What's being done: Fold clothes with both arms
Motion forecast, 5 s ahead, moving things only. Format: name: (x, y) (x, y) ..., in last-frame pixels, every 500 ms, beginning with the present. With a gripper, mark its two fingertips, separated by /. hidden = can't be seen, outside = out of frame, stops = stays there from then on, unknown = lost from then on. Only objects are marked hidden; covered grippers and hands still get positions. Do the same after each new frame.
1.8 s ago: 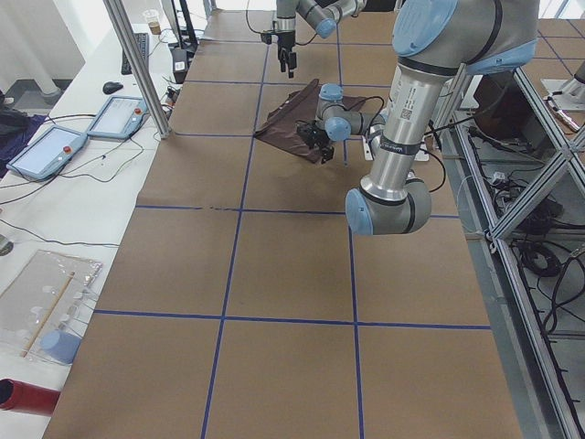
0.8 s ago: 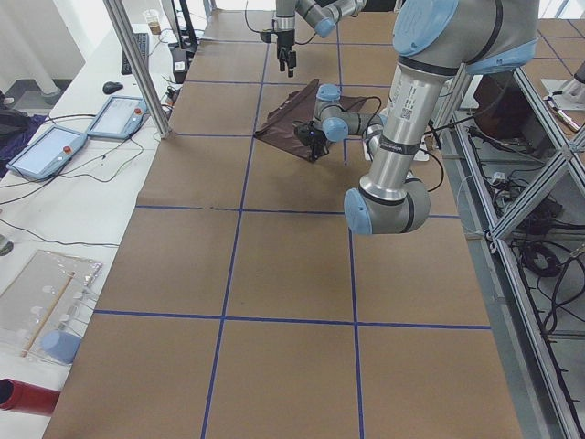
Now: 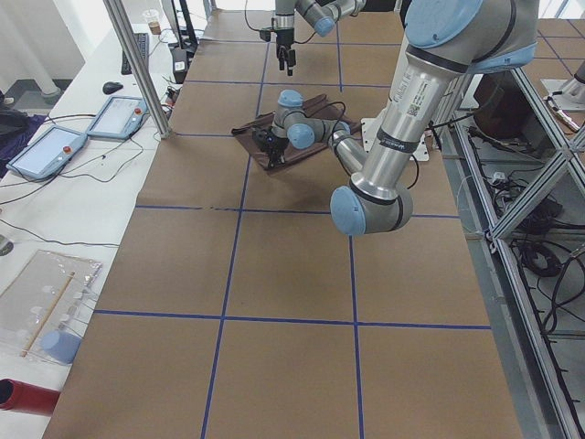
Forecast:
dark brown cloth: (292, 132) (280, 136) (269, 139) stops
robot's left gripper: (270, 169)/(270, 169) (227, 160)/(227, 160) (213, 155)/(213, 154) (207, 155)/(206, 144) (219, 154)/(219, 137) (237, 147)/(236, 129) (240, 147)/(238, 129) stops
robot's right gripper: (290, 77)/(283, 72) (290, 76)/(283, 71) (290, 76)/(283, 71) (290, 78)/(283, 73) (292, 91)/(285, 83) (302, 113)/(298, 101) (311, 130)/(309, 116) (315, 128)/(313, 113) (317, 125)/(315, 110) stops

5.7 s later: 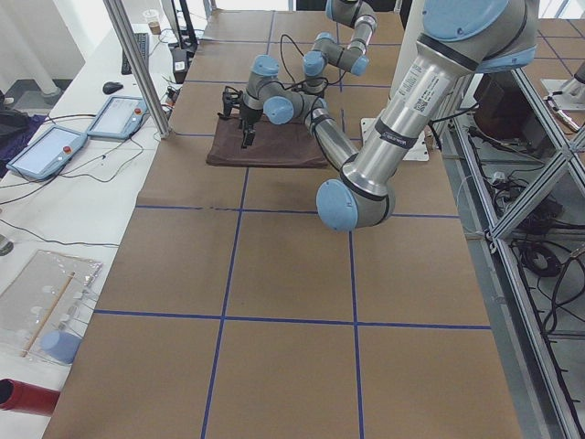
robot's left gripper: (243, 148)/(241, 130) (244, 148)/(242, 130) (245, 147)/(243, 129) (272, 160)/(266, 141) (314, 164)/(304, 148) (330, 164)/(319, 150) (328, 167)/(317, 153) (328, 168)/(317, 155) (327, 169)/(317, 156) (324, 167)/(318, 161) (325, 168)/(319, 161)
robot's right gripper: (318, 120)/(316, 105) (316, 110)/(315, 95) (305, 102)/(305, 88) (297, 99)/(297, 87) stops

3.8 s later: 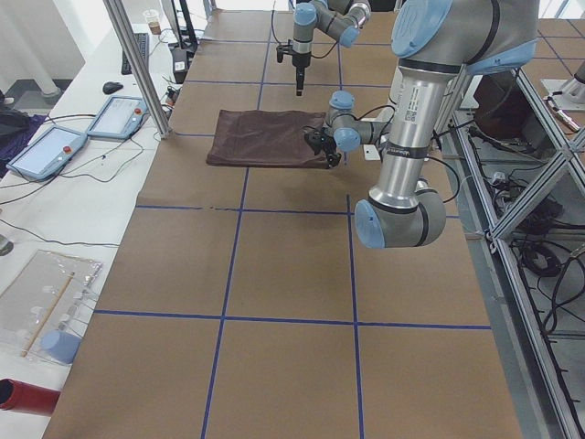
robot's left gripper: (327, 169)/(317, 156) (325, 168)/(317, 159) (324, 168)/(319, 161) (326, 168)/(319, 160) (326, 168)/(319, 159) (324, 165)/(321, 161) (324, 159)/(324, 159) stops
robot's right gripper: (299, 97)/(299, 86) (299, 97)/(299, 86) (299, 97)/(299, 86) (299, 97)/(299, 86) (299, 97)/(299, 85) (299, 96)/(299, 85) (299, 97)/(301, 86) (311, 108)/(317, 98) (317, 117)/(325, 107) (315, 120)/(324, 110) (315, 122)/(323, 111)

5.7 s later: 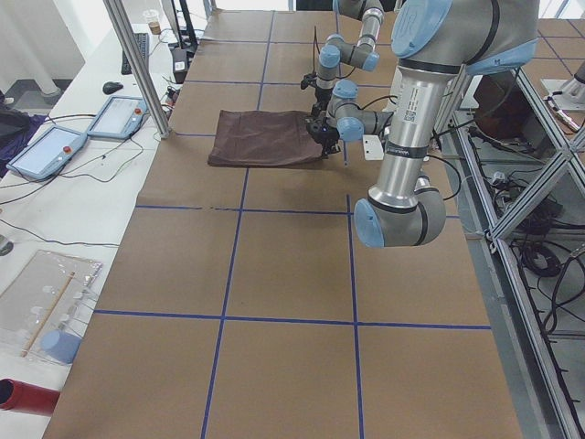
dark brown cloth: (269, 139) (269, 139) (269, 139) (269, 139) (270, 138) (280, 139) (291, 141) (284, 142) (277, 143) (272, 141) (271, 142)
robot's left gripper: (324, 156)/(323, 156) (324, 156)/(324, 156) (324, 156)/(324, 156) (324, 156)/(323, 156) (324, 156)/(323, 156) (335, 148)/(335, 147) (352, 143)/(352, 142) (330, 138)/(330, 138) (276, 145)/(276, 145) (237, 173)/(233, 162) (237, 171)/(232, 154)
robot's right gripper: (316, 123)/(324, 112) (316, 123)/(324, 113) (318, 123)/(323, 116) (319, 120)/(319, 120) (315, 119)/(316, 119) (323, 113)/(323, 112) (338, 110)/(338, 110) (310, 109)/(310, 109) (266, 118)/(266, 118) (247, 116)/(251, 113) (239, 110)/(249, 103)

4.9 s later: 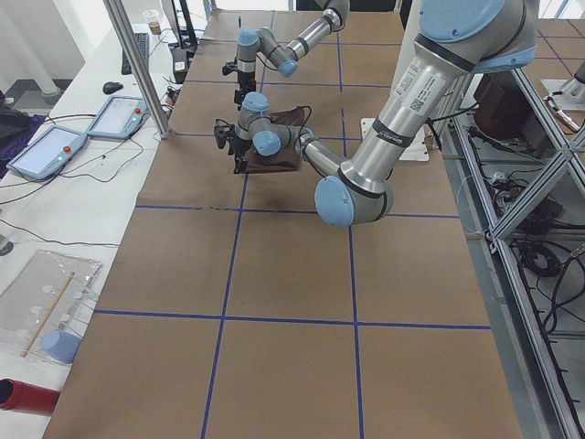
dark brown cloth: (271, 142) (271, 142) (271, 142) (271, 143) (269, 144) (263, 149) (256, 155) stops
robot's left gripper: (235, 174)/(230, 157) (249, 159)/(244, 141) (261, 158)/(256, 144) (262, 154)/(260, 148) (262, 150)/(261, 150) (238, 161)/(238, 161) (223, 167)/(221, 158) (217, 159)/(215, 142) (215, 157)/(214, 139) (214, 162)/(213, 144) (214, 164)/(213, 145)
robot's right gripper: (241, 112)/(250, 105) (231, 95)/(240, 88) (229, 91)/(237, 84) (229, 91)/(237, 84) (229, 90)/(237, 84) (229, 90)/(237, 84) (230, 89)/(238, 83) (240, 103)/(246, 96) (254, 120)/(254, 111) (254, 127)/(251, 118) (255, 136)/(251, 127)

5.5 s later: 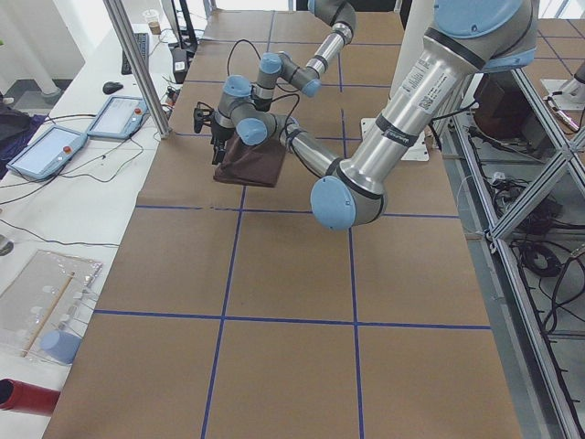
dark brown cloth: (253, 156) (253, 156) (252, 155) (251, 154) (249, 151) (247, 146) stops
robot's left gripper: (214, 164)/(214, 146) (215, 162)/(215, 143) (215, 162)/(214, 144) (215, 162)/(214, 143) (215, 162)/(214, 143) (214, 160)/(213, 142) (218, 160)/(219, 140) (195, 188)/(205, 169) (183, 254)/(202, 231) (205, 298)/(223, 270) (229, 325)/(243, 294)
robot's right gripper: (257, 138)/(254, 131) (259, 139)/(256, 133) (258, 137)/(257, 135) (250, 130)/(250, 130) (236, 117)/(236, 117) (233, 115)/(232, 108) (236, 84)/(235, 75) (253, 40)/(250, 31) (276, 12)/(271, 5) (283, 9)/(279, 3) (293, 7)/(290, 2)

